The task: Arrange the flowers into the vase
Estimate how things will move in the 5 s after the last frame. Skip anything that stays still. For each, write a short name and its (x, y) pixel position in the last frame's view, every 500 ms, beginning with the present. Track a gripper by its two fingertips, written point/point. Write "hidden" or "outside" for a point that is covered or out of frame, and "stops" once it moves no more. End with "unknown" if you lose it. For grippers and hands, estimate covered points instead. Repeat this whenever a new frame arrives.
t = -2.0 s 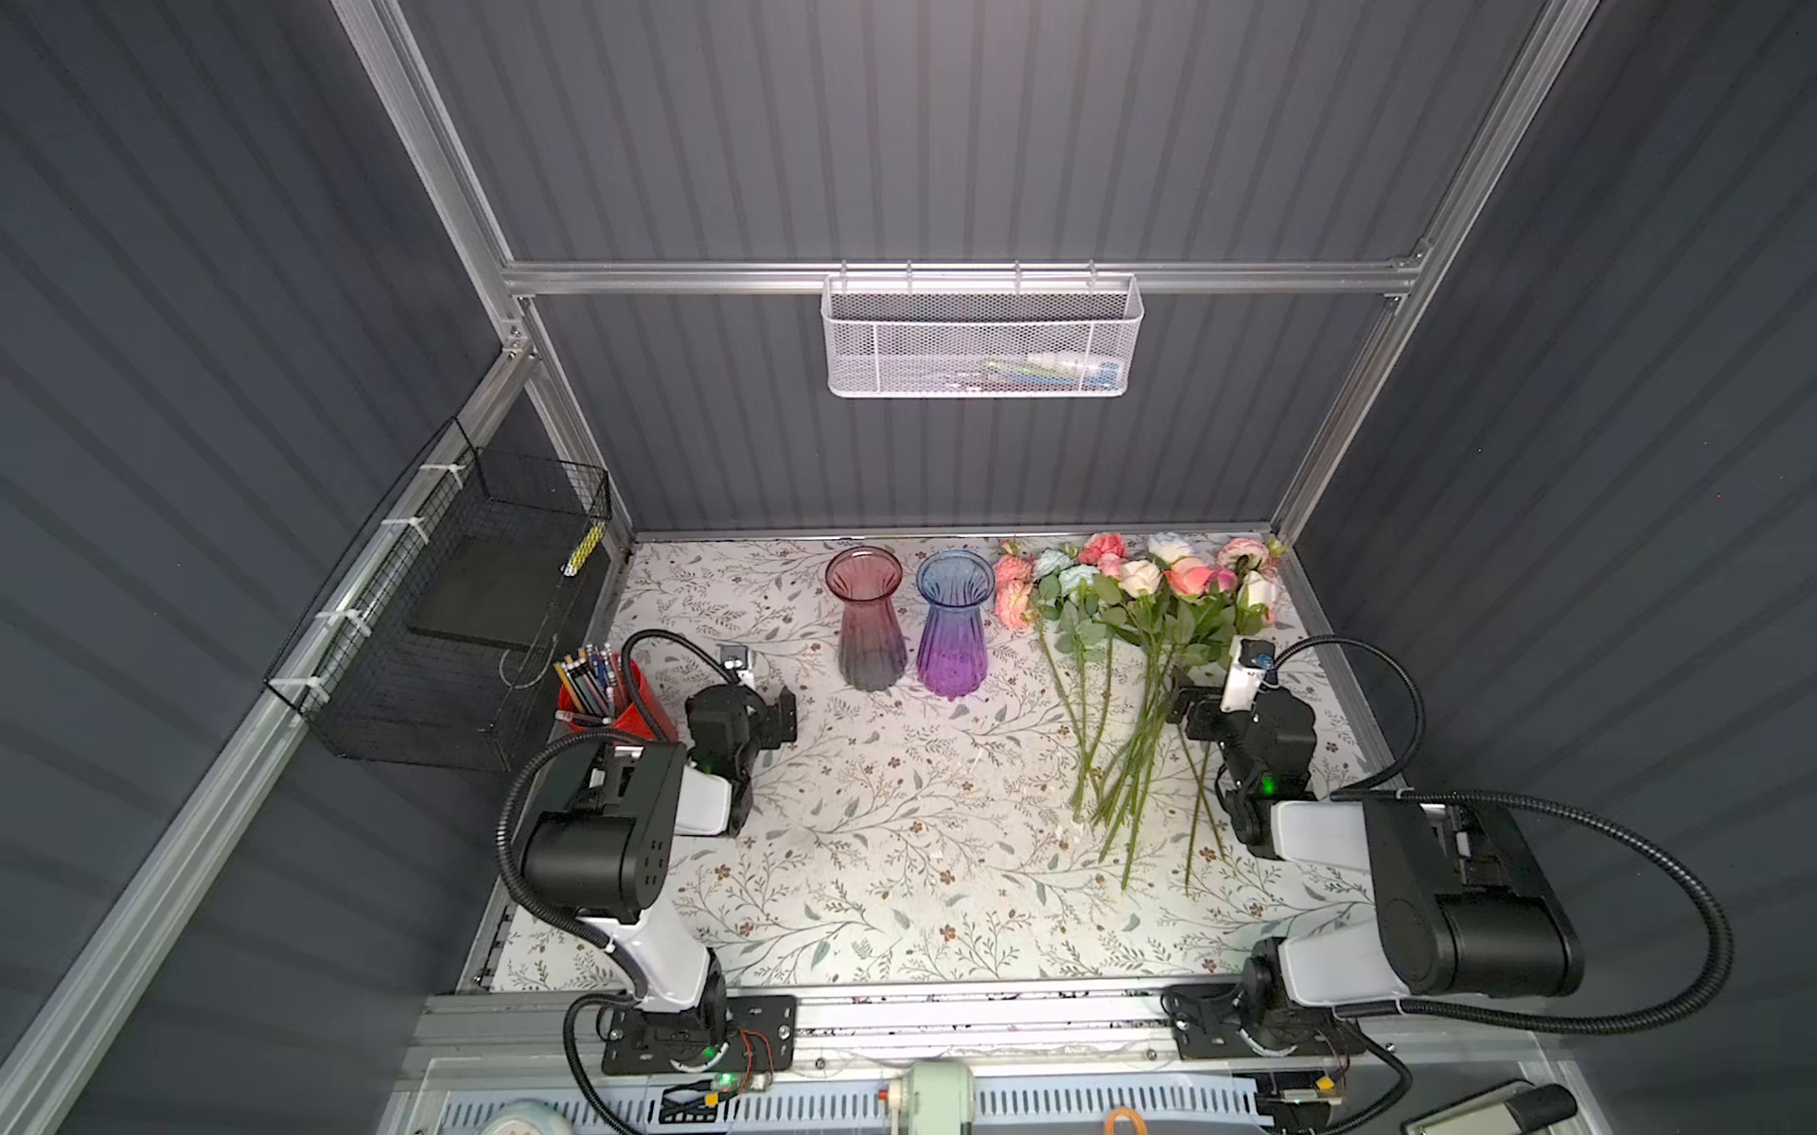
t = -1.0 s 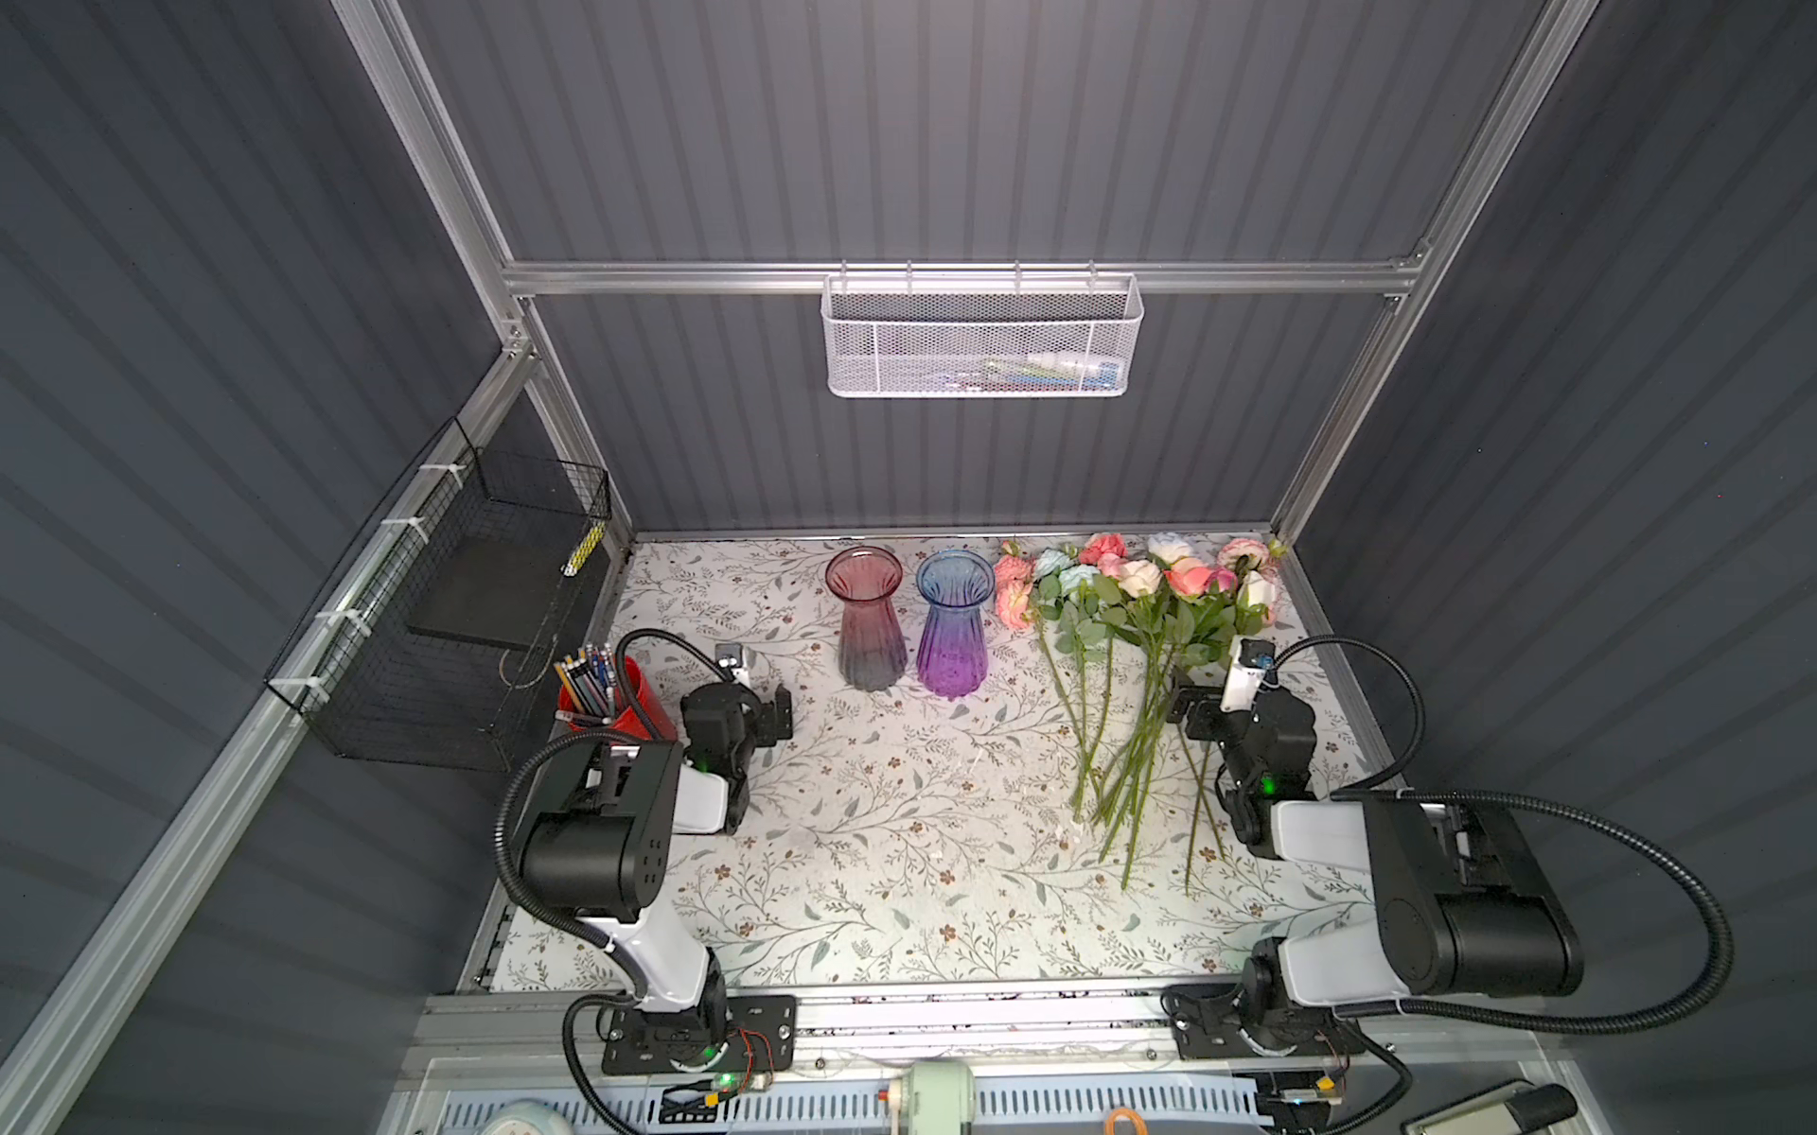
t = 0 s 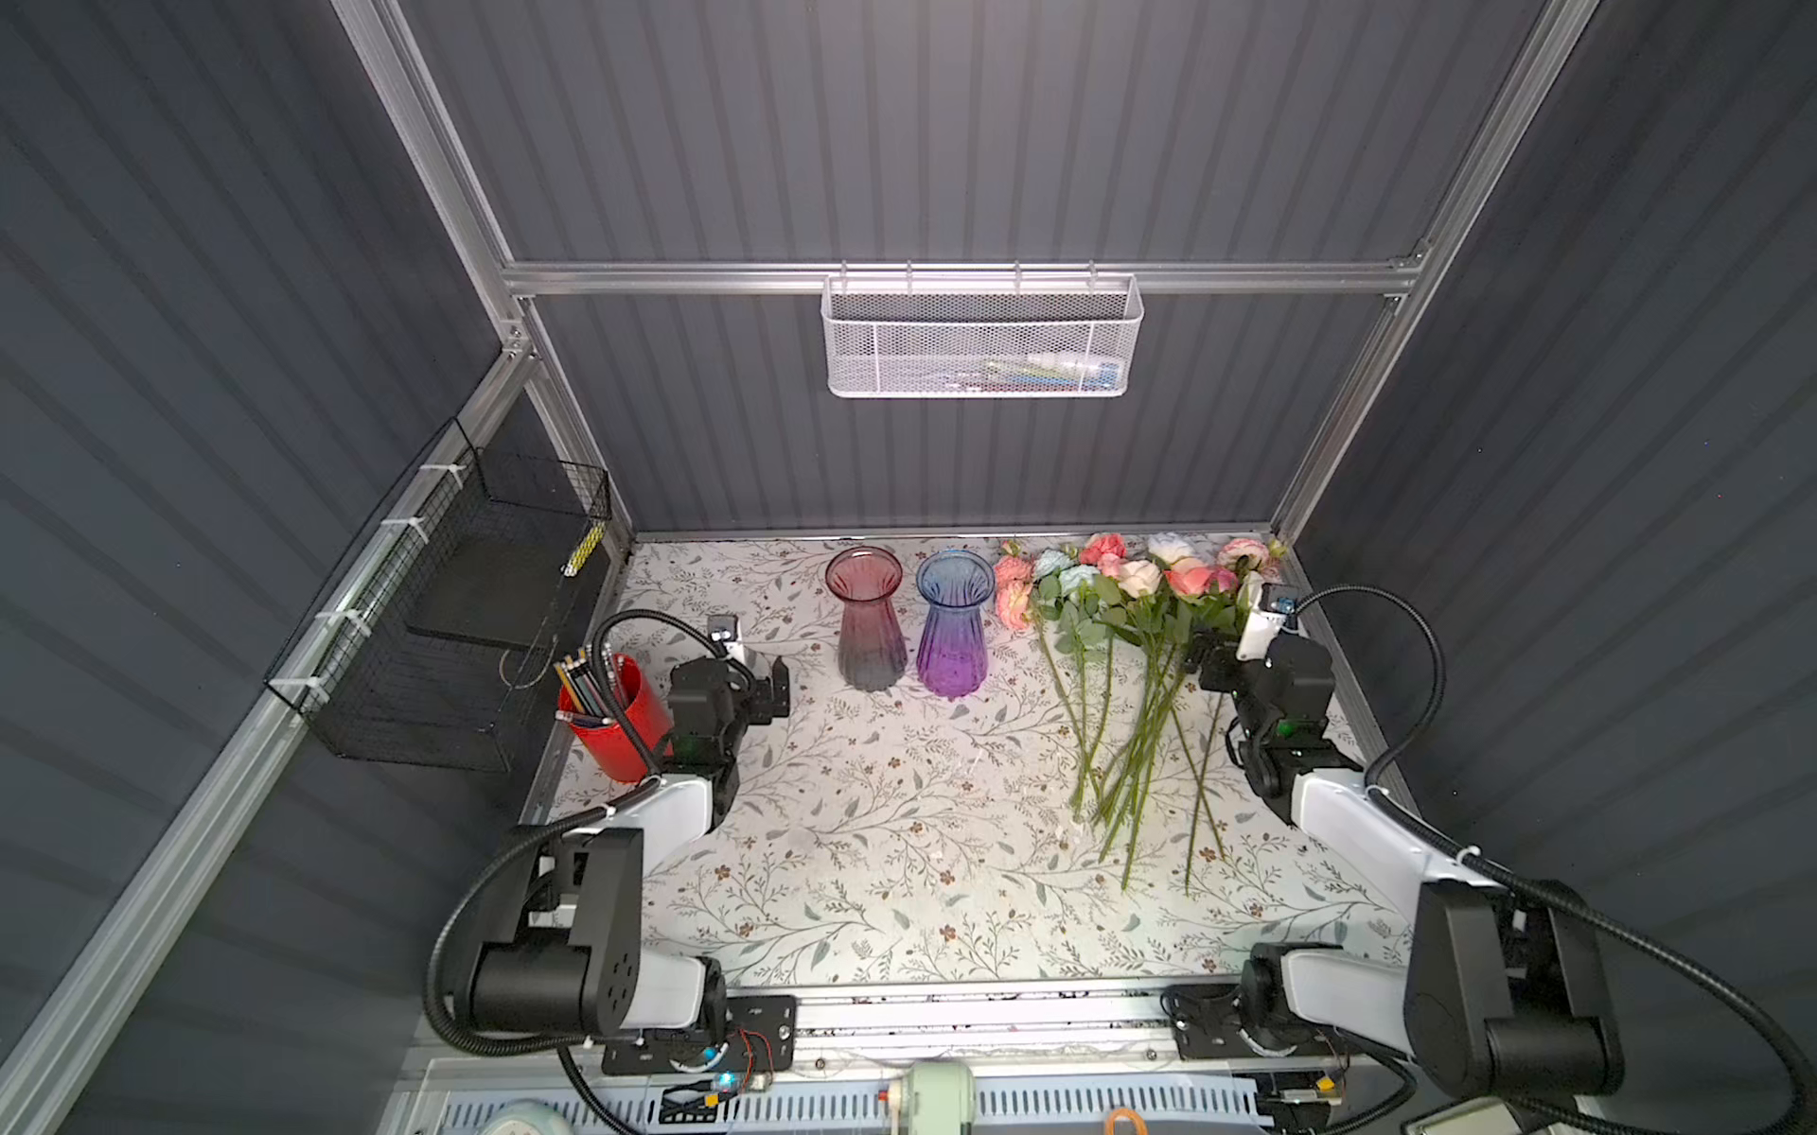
blue and purple glass vase: (951, 624) (951, 624) (951, 624) (951, 624) (951, 624) (951, 624) (950, 624) (948, 624) (974, 661) (985, 707) (985, 712)
left gripper: (781, 655)/(784, 675) (803, 593)/(801, 621) (755, 593)/(767, 641) (803, 647)/(797, 693) (821, 667)/(810, 715) (826, 676)/(812, 722) (827, 680)/(813, 726) (829, 678)/(815, 724) (835, 670)/(818, 715) (843, 621)/(826, 667) (857, 587)/(835, 633)
right gripper: (1201, 638)/(1201, 661) (1241, 585)/(1232, 616) (1119, 533)/(1113, 570) (1019, 529)/(1011, 563) (993, 539)/(986, 573) (984, 549)/(981, 581) (981, 558)/(981, 581) (977, 570)/(985, 579) (999, 607)/(1008, 616) (1016, 658)/(1025, 667) (1019, 636)/(1014, 664)

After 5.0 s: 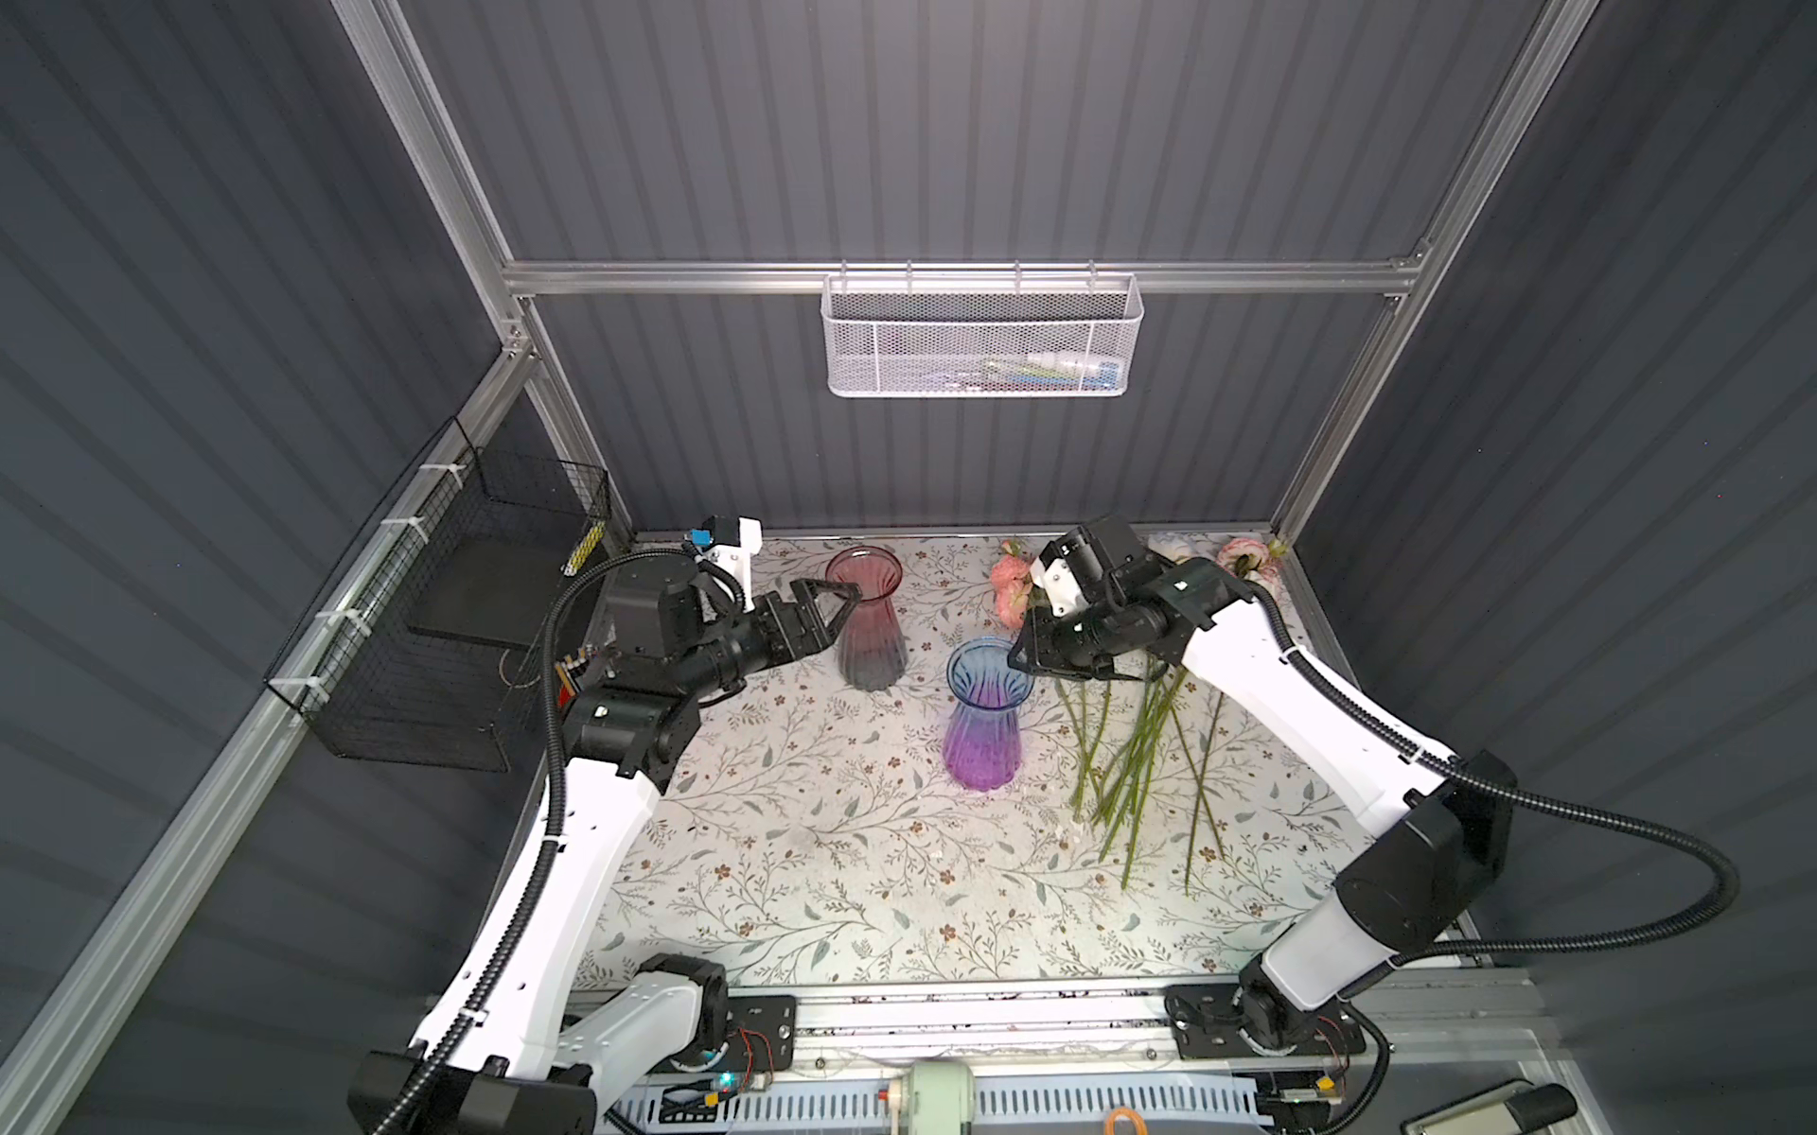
pale blue flower stem: (1073, 636) (1073, 636) (1073, 636) (1073, 636) (1079, 636) (1081, 636) (1080, 637) (1086, 624) (1098, 588) (1111, 552) (1163, 474)
left gripper: (857, 587)/(835, 633) (890, 554)/(864, 599) (999, 545)/(968, 585) (991, 599)/(960, 636) (985, 602)/(954, 641) (979, 602)/(948, 641) (977, 602)/(945, 641) (977, 602)/(945, 642) (977, 602)/(945, 643) (977, 602)/(945, 644) (938, 586)/(916, 640)
right gripper: (1019, 636)/(1014, 664) (1064, 608)/(1057, 642) (1101, 613)/(1101, 644) (1079, 641)/(1090, 664) (1076, 653)/(1090, 672) (1090, 617)/(1090, 646) (1086, 650)/(1089, 672) (1083, 672)/(1091, 683) (1094, 649)/(1101, 660) (1105, 626)/(1111, 637) (1134, 574)/(1142, 585)

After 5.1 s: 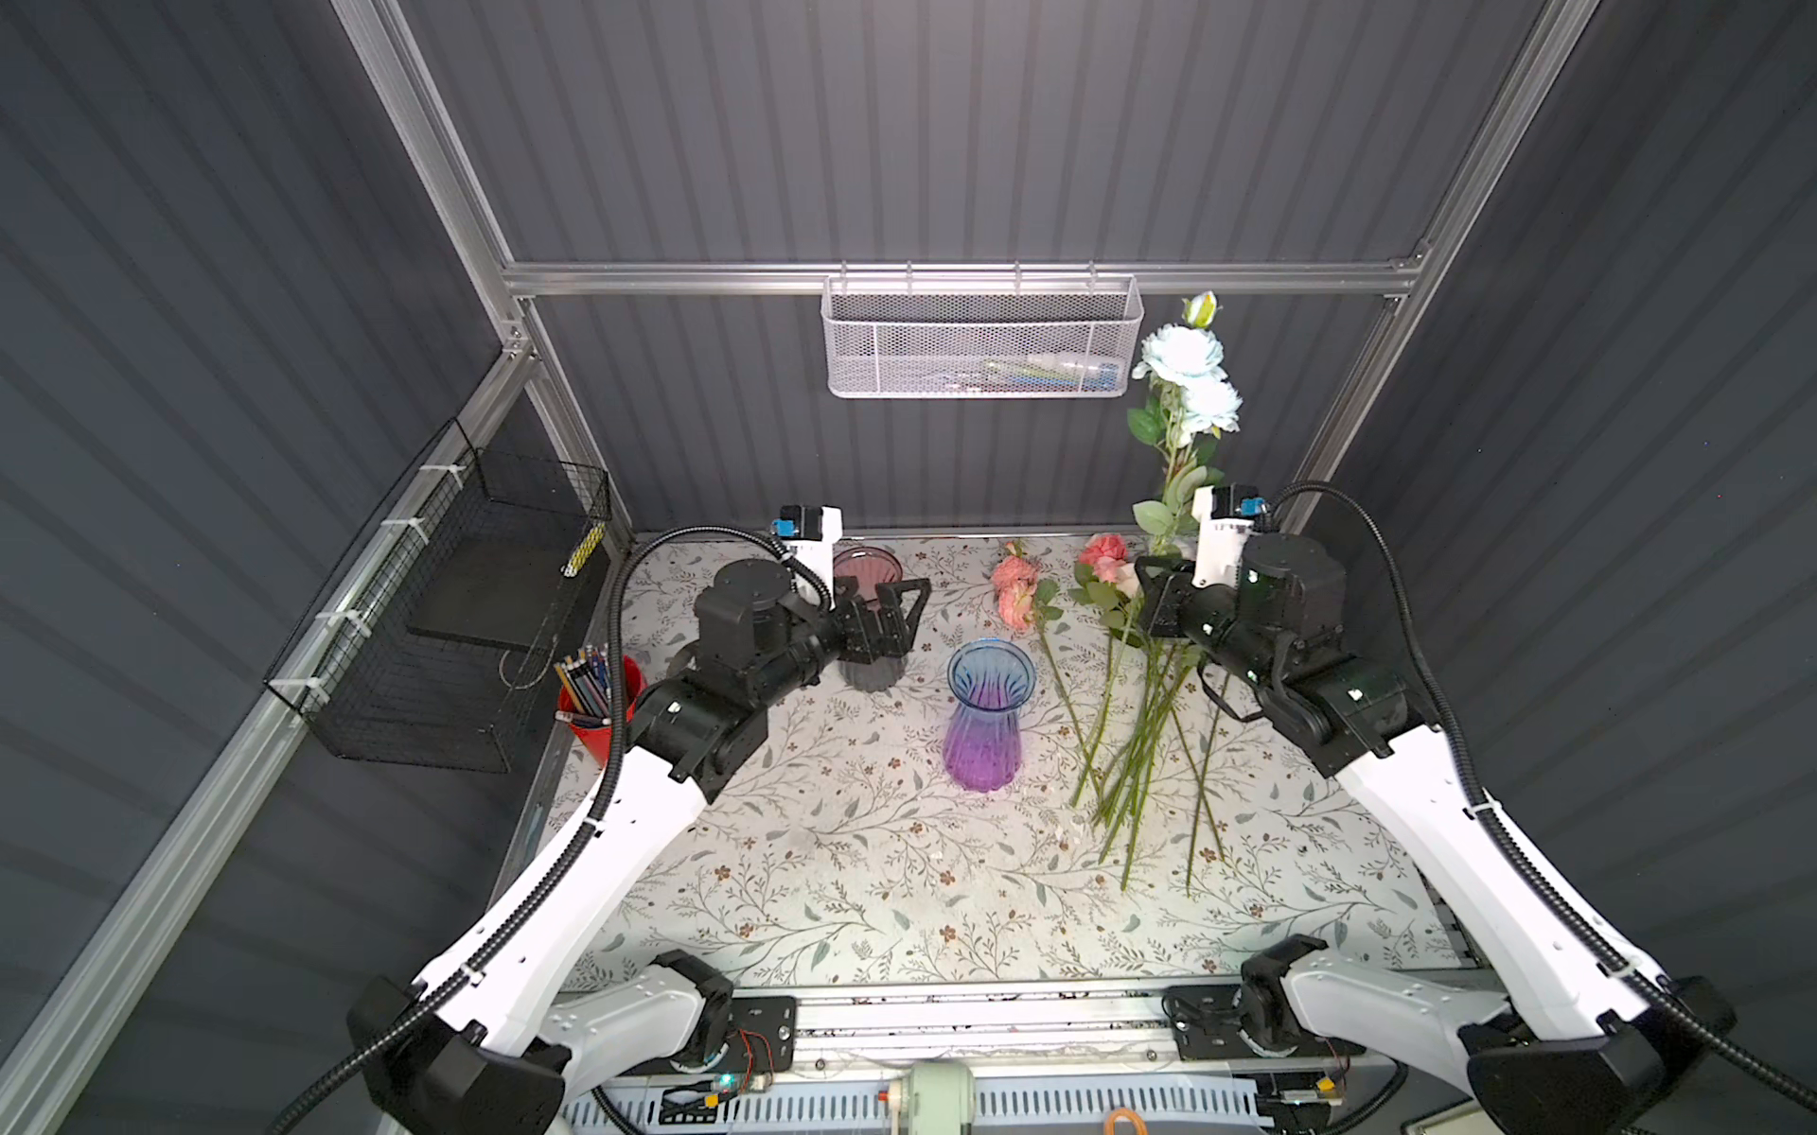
pale blue flower stem: (1175, 457) (1133, 332) (1039, 407) (981, 509) (948, 567) (961, 563) stops
peach flower stem with two blooms: (1039, 644) (1039, 644) (1039, 644) (1039, 644) (1039, 644) (1039, 644) (1039, 644) (1039, 644) (1039, 644) (1041, 637) (1048, 608)
left gripper: (928, 582)/(908, 638) (883, 570)/(877, 624) (891, 571)/(885, 624) (898, 574)/(892, 625) (900, 576)/(894, 627) (900, 576)/(894, 627) (901, 577)/(894, 628) (913, 582)/(900, 634) (955, 594)/(923, 651) stops
right gripper: (1141, 562)/(1150, 573) (1087, 463)/(1096, 474) (1022, 524)/(1031, 536) (993, 604)/(1002, 616) (977, 633)/(985, 647) (991, 628)/(1010, 667) (1019, 617)/(1046, 678) (1079, 596)/(1095, 655) (1045, 635)/(1058, 665) (1039, 648)/(1055, 662) (1048, 633)/(1057, 642)

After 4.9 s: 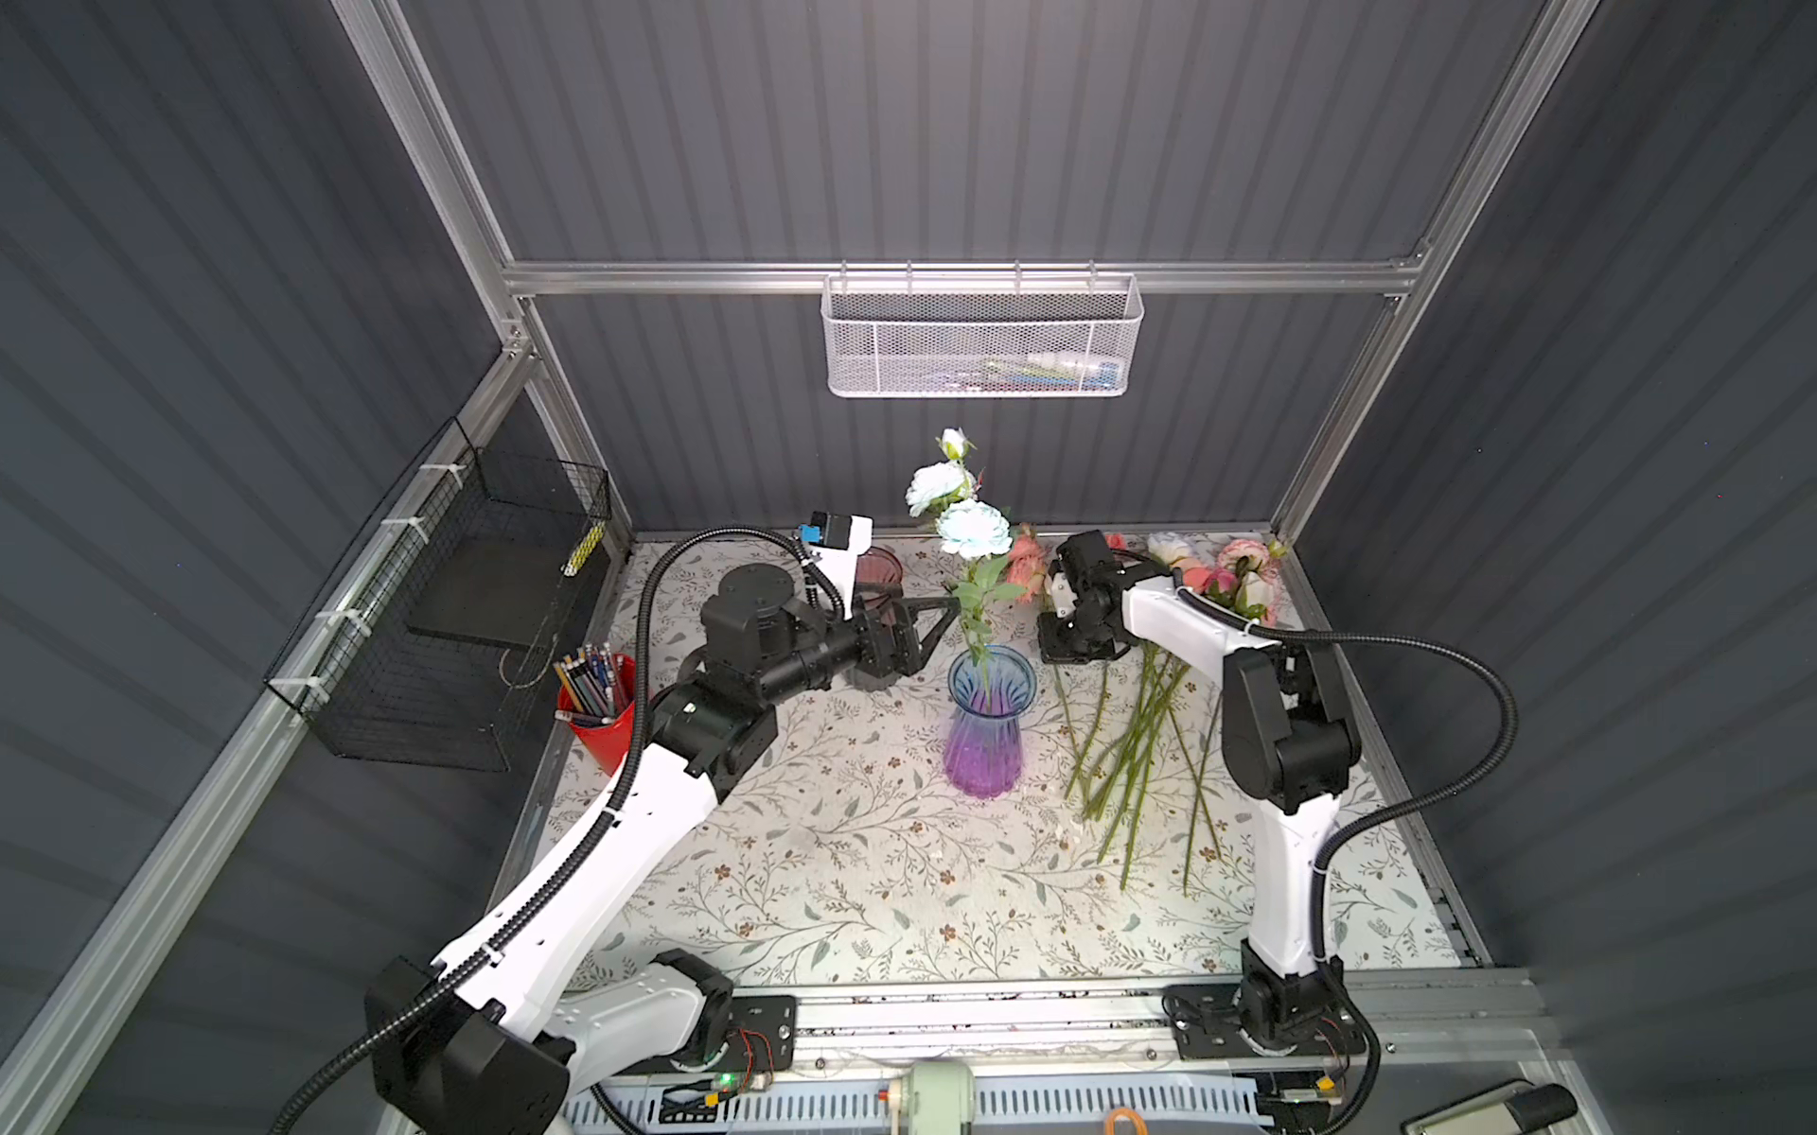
peach flower stem with two blooms: (1045, 624) (1062, 542) (1116, 477) (1114, 487) (1102, 472) (1075, 417) (1047, 362) (1082, 409) (1079, 522) (1056, 559) (1053, 556)
left gripper: (960, 599)/(926, 655) (957, 596)/(923, 655) (954, 602)/(917, 664) (1027, 651)/(984, 694) (1065, 658)/(1025, 687) (1052, 600)/(1024, 623) (1039, 542)/(1022, 559) (1050, 539)/(1039, 553) (1042, 604)/(1028, 616) (1039, 604)/(1014, 636) (1031, 621)/(991, 675)
right gripper: (1045, 644)/(1053, 653) (1062, 590)/(1070, 602) (1093, 556)/(1101, 567) (1079, 585)/(1089, 598) (1081, 606)/(1095, 630) (1107, 617)/(1129, 664) (1134, 628)/(1162, 698) (1141, 641)/(1170, 718) (1141, 641)/(1164, 712) (1144, 638)/(1167, 709) (1158, 621)/(1170, 692)

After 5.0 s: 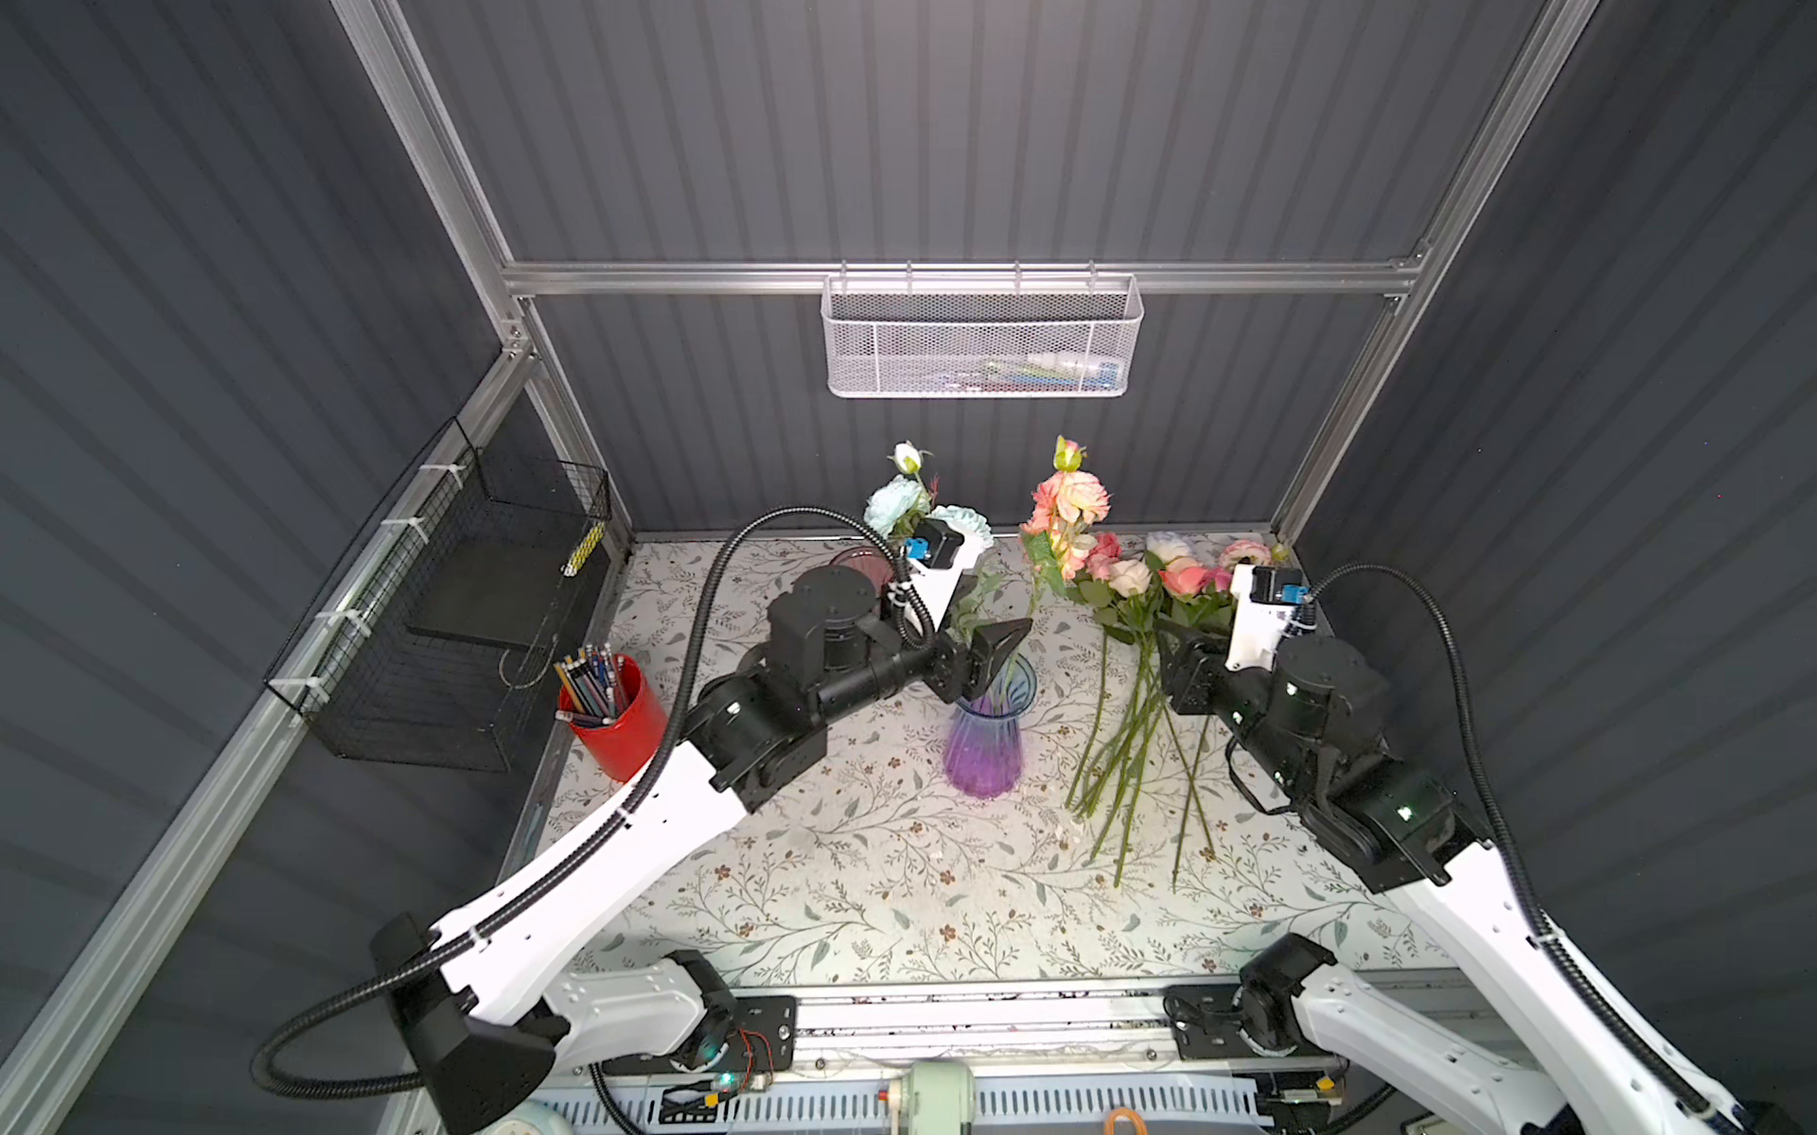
cream white rose: (1141, 672) (1141, 672) (1141, 672) (1148, 656) (1154, 640) (1173, 603) (1240, 533) (1271, 440) (1179, 377) (1046, 439) (1007, 519)
left gripper: (1031, 621)/(991, 675) (869, 587)/(875, 644) (857, 607)/(866, 658) (856, 607)/(864, 658) (855, 607)/(862, 658) (859, 610)/(864, 661) (923, 645)/(899, 700) (964, 670)/(922, 725) (959, 666)/(916, 722) stops
right gripper: (1158, 621)/(1170, 692) (1161, 636)/(1164, 675) (1139, 670)/(1155, 692) (1145, 660)/(1158, 678) (1152, 650)/(1160, 664) (1164, 637)/(1171, 648) (1203, 603)/(1212, 614) (1207, 535)/(1215, 547) (1121, 470)/(1129, 481) (1030, 510)/(1038, 522) (1004, 579)/(1016, 605)

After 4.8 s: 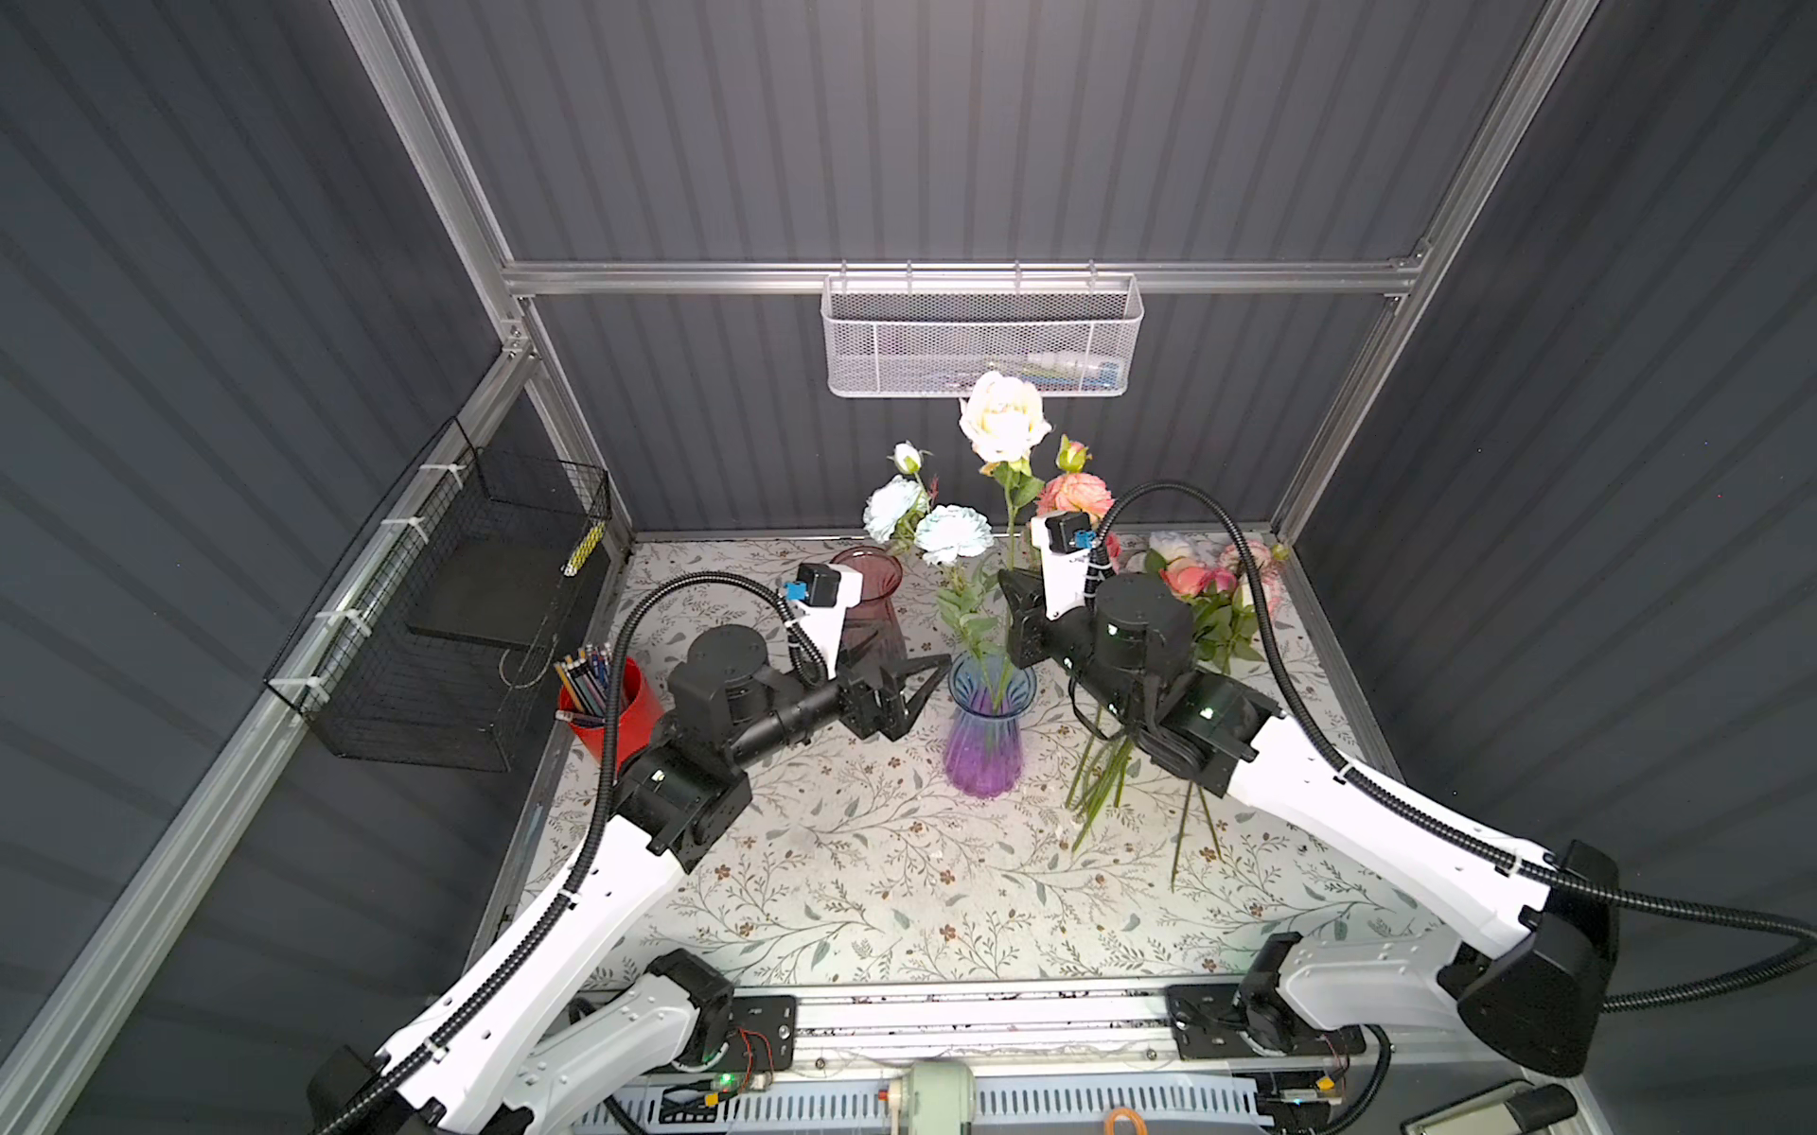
pink rose: (1147, 653) (1147, 653) (1147, 653) (1147, 653) (1147, 653) (1147, 653) (1147, 653) (1141, 651) (1150, 614) (1184, 564) (1233, 530)
left gripper: (951, 658)/(908, 721) (953, 658)/(910, 721) (955, 660)/(913, 721) (992, 702)/(941, 749) (1027, 742)/(967, 777) (1021, 728)/(963, 771) (1015, 715)/(958, 765) (1014, 712)/(957, 763) (1012, 712)/(957, 763) (1006, 707)/(952, 758) (1014, 692)/(960, 746)
right gripper: (1002, 573)/(1011, 585) (1007, 589)/(1025, 635) (1025, 602)/(1052, 678) (1099, 621)/(1111, 684) (1153, 641)/(1152, 685) (1136, 636)/(1143, 669) (1119, 631)/(1134, 653) (1123, 637)/(1135, 646) (1143, 614)/(1153, 621) (1175, 578)/(1182, 588) (1205, 564)/(1212, 575)

